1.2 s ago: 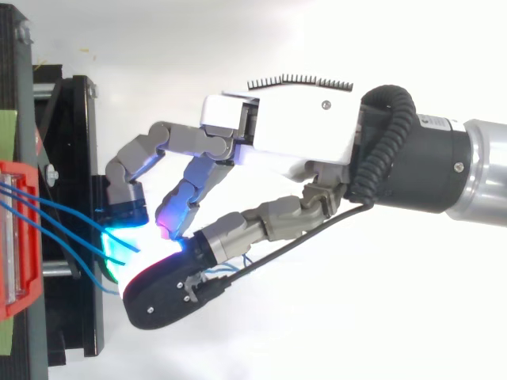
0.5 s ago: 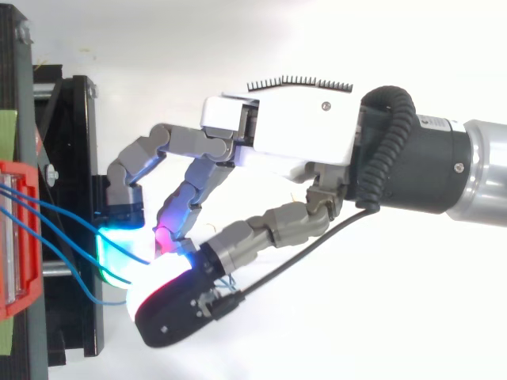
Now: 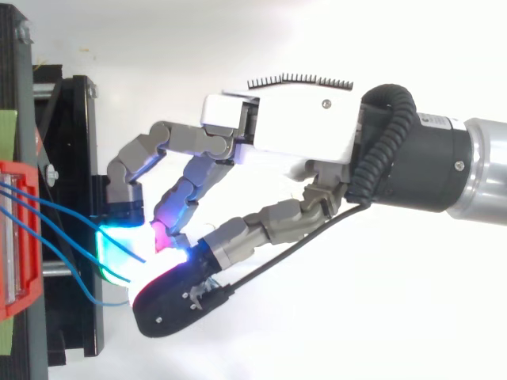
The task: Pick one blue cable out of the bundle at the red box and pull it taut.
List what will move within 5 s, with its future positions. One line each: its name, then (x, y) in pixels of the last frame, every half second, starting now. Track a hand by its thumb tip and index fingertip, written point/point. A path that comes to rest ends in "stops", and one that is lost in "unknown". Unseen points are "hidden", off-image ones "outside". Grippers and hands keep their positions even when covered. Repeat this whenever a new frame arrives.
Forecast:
blue cable: (122, 249) (113, 245) (113, 244) (113, 246) (113, 247) (113, 247) (114, 244) (124, 236) (141, 223) (154, 209) (152, 205)
blue cable: (103, 268) (97, 266) (96, 267) (96, 267) (96, 267) (96, 268) (96, 269) (98, 269) (101, 266) (103, 261) (103, 255)
robot hand: (138, 318)/(121, 284) (126, 301)/(119, 284) (119, 291)/(119, 285) (121, 296)/(119, 287) (122, 300)/(120, 289) (119, 297)/(120, 289) (120, 295)/(122, 287) (135, 290)/(139, 282) (162, 279)/(166, 271) (179, 264)/(184, 257) (177, 264)/(180, 257)

